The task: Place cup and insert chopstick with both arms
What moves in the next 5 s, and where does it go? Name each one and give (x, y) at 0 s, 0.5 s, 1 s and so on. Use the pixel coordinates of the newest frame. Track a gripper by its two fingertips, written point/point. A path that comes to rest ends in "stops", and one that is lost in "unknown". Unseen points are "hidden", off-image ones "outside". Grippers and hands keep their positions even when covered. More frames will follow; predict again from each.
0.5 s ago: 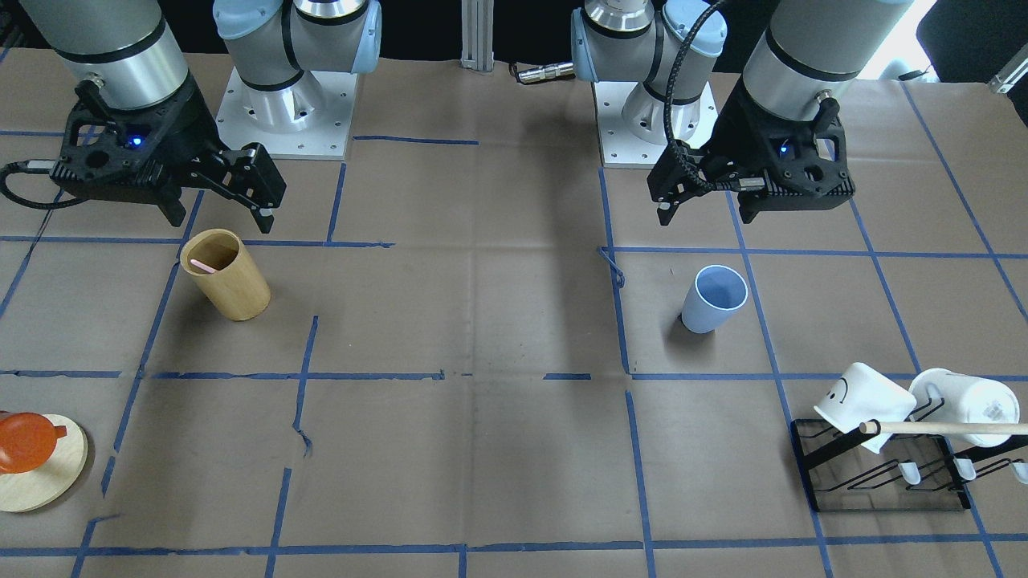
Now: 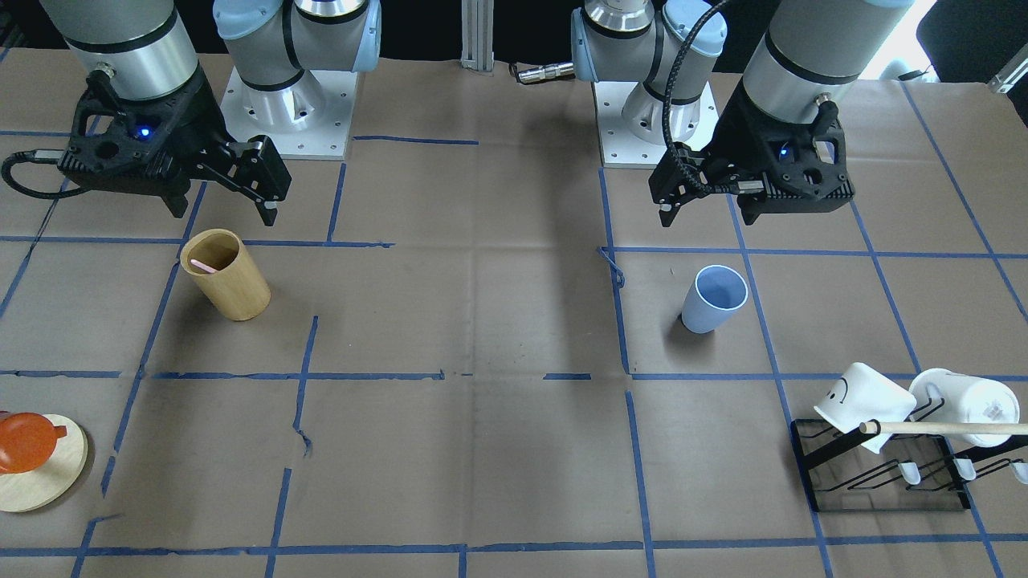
light blue cup: (713, 299) (713, 299) (713, 299) (713, 299) (668, 311) (617, 326) (567, 339) (524, 339) (482, 340) (467, 340) (467, 340)
pink chopstick: (215, 273) (215, 273) (215, 273) (215, 273) (215, 273) (215, 273) (214, 269) (202, 224) (190, 179) (224, 199) hidden
robot's left gripper: (742, 219)/(667, 221) (742, 218)/(668, 217) (749, 250)/(686, 249) (720, 293)/(667, 293) (699, 309)/(676, 309) (667, 323)/(664, 323) (527, 340)/(523, 341) (462, 339)/(459, 340) (468, 338)/(442, 343) (526, 308)/(456, 318) (661, 251)/(587, 258)
robot's right gripper: (269, 220)/(187, 211) (256, 223)/(174, 217) (192, 214)/(111, 214) (209, 243)/(134, 244) (233, 276)/(163, 276) (222, 282)/(185, 282) (199, 279)/(193, 279) (163, 244)/(158, 244) (146, 189)/(141, 189) (186, 226)/(181, 225) (263, 296)/(258, 295)

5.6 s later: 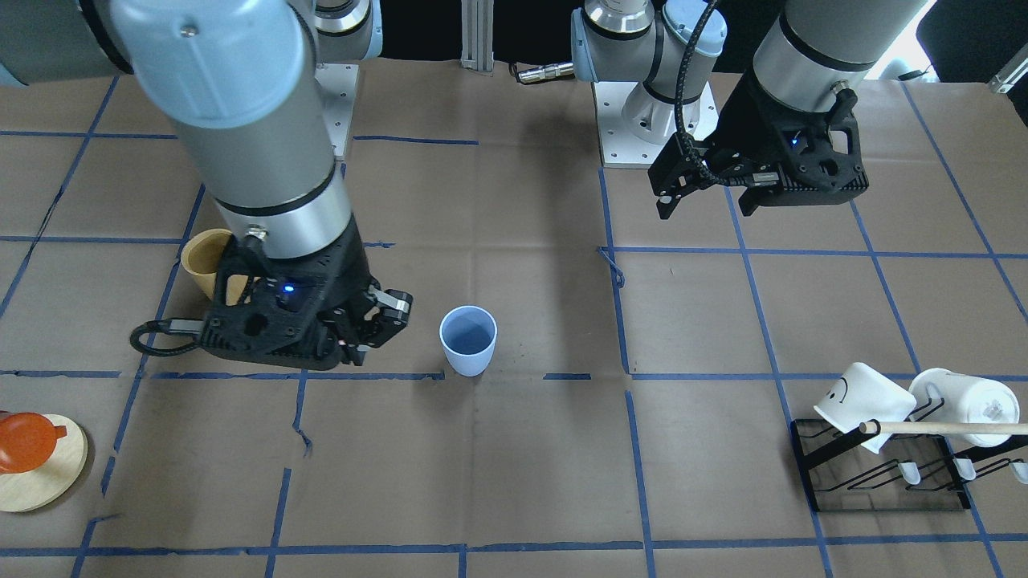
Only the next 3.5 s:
robot's left gripper: (748, 211)/(672, 214) (758, 224)/(681, 229) (760, 230)/(683, 235) (761, 231)/(684, 237) (763, 230)/(685, 235) stops
robot's right gripper: (392, 364)/(387, 363) (432, 375)/(427, 374) (451, 381)/(446, 380) (461, 380)/(437, 376) (450, 355)/(375, 344) (312, 255)/(224, 247) (289, 213)/(209, 203) (288, 215)/(207, 205)

